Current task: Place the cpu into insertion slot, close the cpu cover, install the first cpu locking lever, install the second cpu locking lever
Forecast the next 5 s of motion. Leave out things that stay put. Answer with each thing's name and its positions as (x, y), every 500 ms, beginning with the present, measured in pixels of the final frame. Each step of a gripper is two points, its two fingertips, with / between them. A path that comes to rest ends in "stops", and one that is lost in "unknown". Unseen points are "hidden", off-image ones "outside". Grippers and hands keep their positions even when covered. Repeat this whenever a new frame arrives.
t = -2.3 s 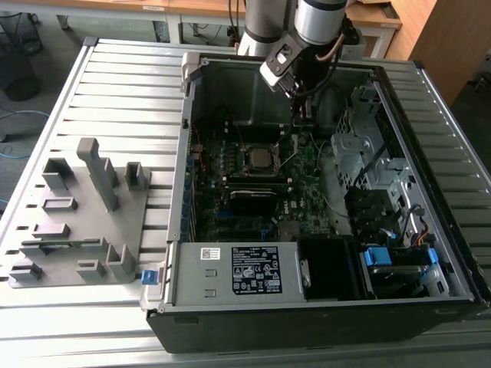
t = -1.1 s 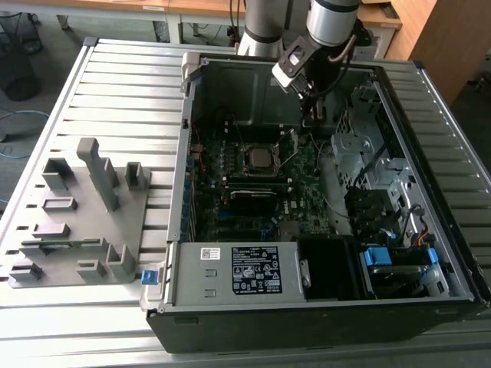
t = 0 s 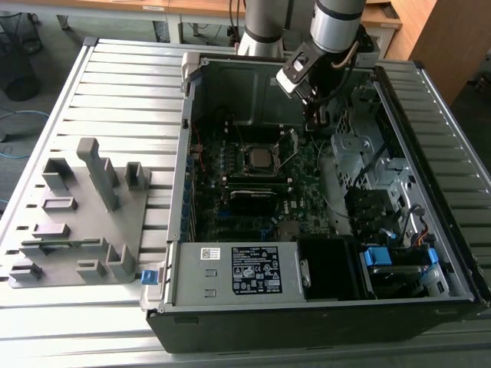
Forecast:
metal CPU socket cover: (287, 148) (287, 148) (287, 148) (286, 148) (284, 147) (280, 146) (275, 146) (271, 149) (267, 152) (262, 156) (262, 156)
black robot gripper: (308, 136)/(310, 139) (307, 140)/(309, 142) (305, 142)/(308, 144) (303, 143)/(305, 145) (297, 143)/(300, 145) (289, 142)/(291, 144) (281, 141)/(284, 143) (280, 141)/(282, 143) (279, 141)/(281, 143) (278, 141)/(280, 143) (275, 141)/(277, 144)

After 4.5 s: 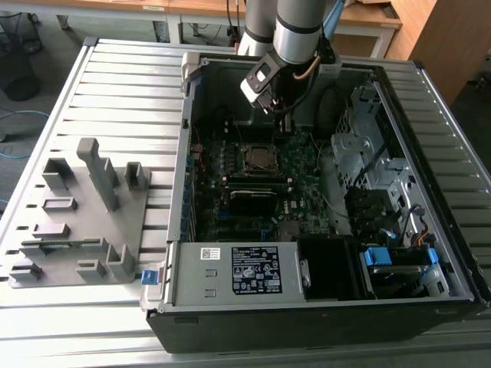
black robot gripper: (278, 141)/(280, 143) (275, 141)/(277, 144) (272, 142)/(274, 144) (266, 144)/(269, 146) (262, 145)/(264, 147) stops

